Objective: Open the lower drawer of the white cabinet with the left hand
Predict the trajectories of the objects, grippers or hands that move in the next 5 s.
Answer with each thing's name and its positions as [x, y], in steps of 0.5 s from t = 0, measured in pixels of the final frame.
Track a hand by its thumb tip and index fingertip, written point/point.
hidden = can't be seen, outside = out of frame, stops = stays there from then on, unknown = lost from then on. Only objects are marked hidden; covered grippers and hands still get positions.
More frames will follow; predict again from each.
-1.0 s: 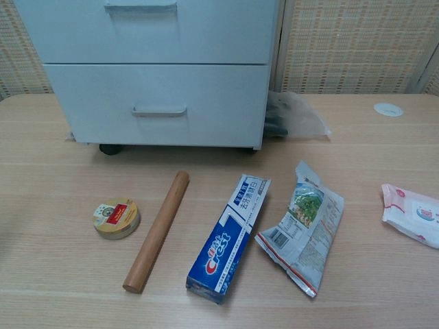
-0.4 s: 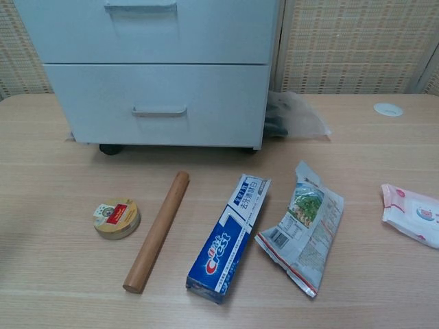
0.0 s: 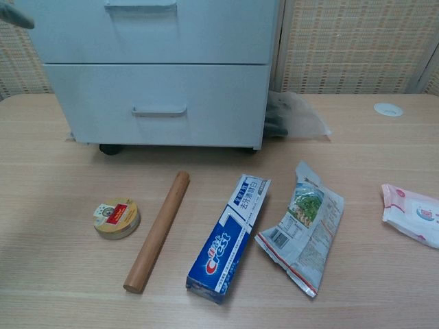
white drawer with handle: [150, 21] [150, 21] [150, 21] [150, 21] [147, 23] [143, 27] [139, 31] [134, 35] [130, 39] [126, 45] [121, 51]
five-fingered robot hand: [32, 25]/[31, 0] [54, 0]/[86, 0] [102, 0]/[141, 0] [106, 6]/[150, 3] [104, 12]/[147, 8] [92, 16]/[139, 12] [81, 20]/[133, 15] [74, 24]/[132, 19] [68, 27]/[133, 24] [58, 35]/[129, 29] [45, 41]/[123, 35]

